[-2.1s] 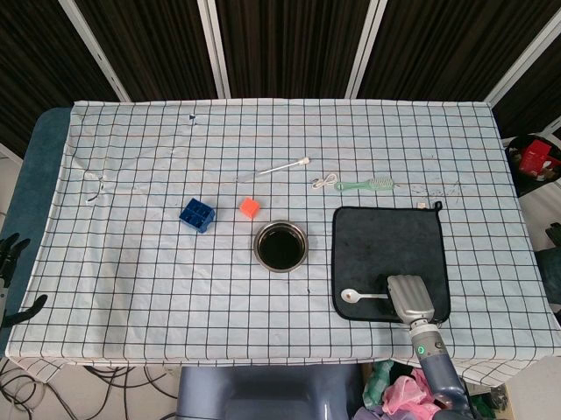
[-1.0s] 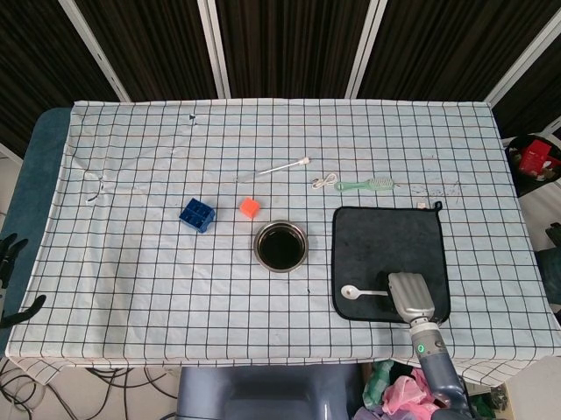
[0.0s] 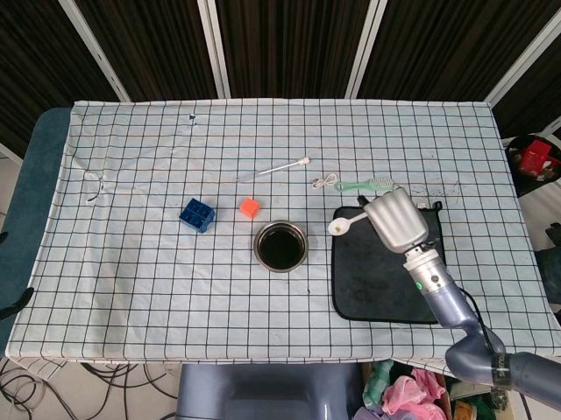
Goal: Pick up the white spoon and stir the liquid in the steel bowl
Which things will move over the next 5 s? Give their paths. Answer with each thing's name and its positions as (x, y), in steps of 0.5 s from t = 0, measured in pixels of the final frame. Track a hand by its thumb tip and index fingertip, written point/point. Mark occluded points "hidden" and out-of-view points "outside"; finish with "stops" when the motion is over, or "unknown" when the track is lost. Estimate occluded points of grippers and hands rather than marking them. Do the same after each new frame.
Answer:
white spoon: (353, 220) (313, 216) (294, 231) (291, 239) (289, 244) (285, 243) (283, 234) (292, 226) (299, 229) (301, 238) (289, 249)
left robot hand: (32, 290)/(7, 234) (24, 284)/(0, 229) (22, 283)/(0, 228) (20, 283)/(0, 228) stops
right robot hand: (372, 217)/(365, 209) (324, 213)/(316, 210) (302, 228)/(291, 231) (298, 236)/(287, 239) (295, 241)/(283, 244) (291, 241)/(280, 243) (289, 231)/(279, 234) (298, 223)/(288, 225) (305, 226)/(295, 228) (308, 235)/(297, 238) (296, 247)/(285, 250)

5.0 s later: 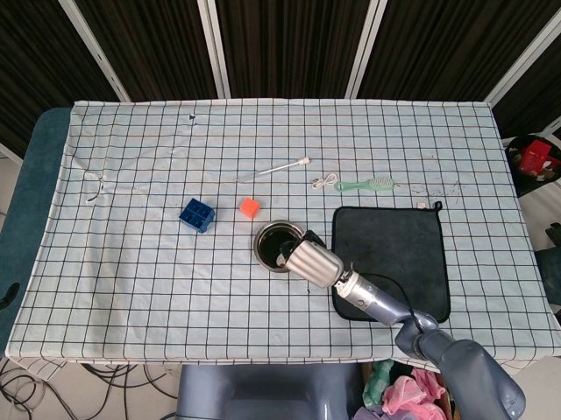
white spoon: (290, 249) (277, 249) (281, 235) (285, 238) (289, 245) (285, 252) (277, 253) (274, 247) (278, 241) (283, 243) (286, 250)
steel bowl with dark liquid: (280, 246) (278, 252) (278, 252) (278, 252) (278, 252) (278, 252) (276, 253) stops
right robot hand: (297, 247)/(286, 250) (283, 248)/(272, 250) (288, 232)/(277, 235) (292, 235)/(280, 238) (296, 243)/(285, 246) (292, 250)/(281, 253) (285, 251)/(273, 253) (281, 245)/(270, 247) (286, 238)/(275, 241) (291, 241)/(280, 243) (294, 249)/(282, 251)

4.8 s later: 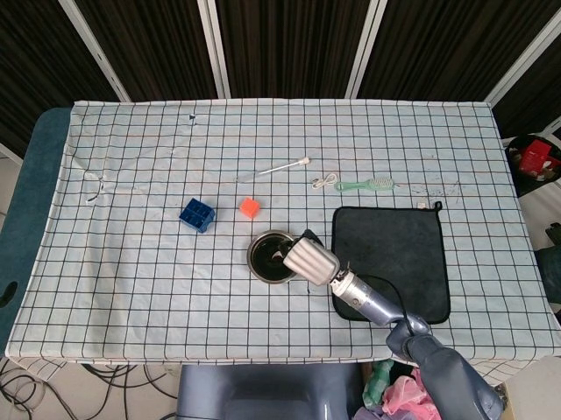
white spoon: (287, 248) (283, 256) (272, 259) (273, 249) (281, 242) (288, 247) (285, 257) (285, 251) (285, 249) (281, 253) (280, 254)
right robot hand: (295, 246)/(283, 248) (291, 254)/(280, 257) (280, 257)/(268, 260) (280, 247)/(268, 249) (288, 240)/(278, 242) (296, 246)/(284, 247) (293, 255)/(282, 258) (293, 250)/(282, 251) (297, 247)/(277, 240) (313, 237)/(287, 214) (377, 213)/(362, 173)

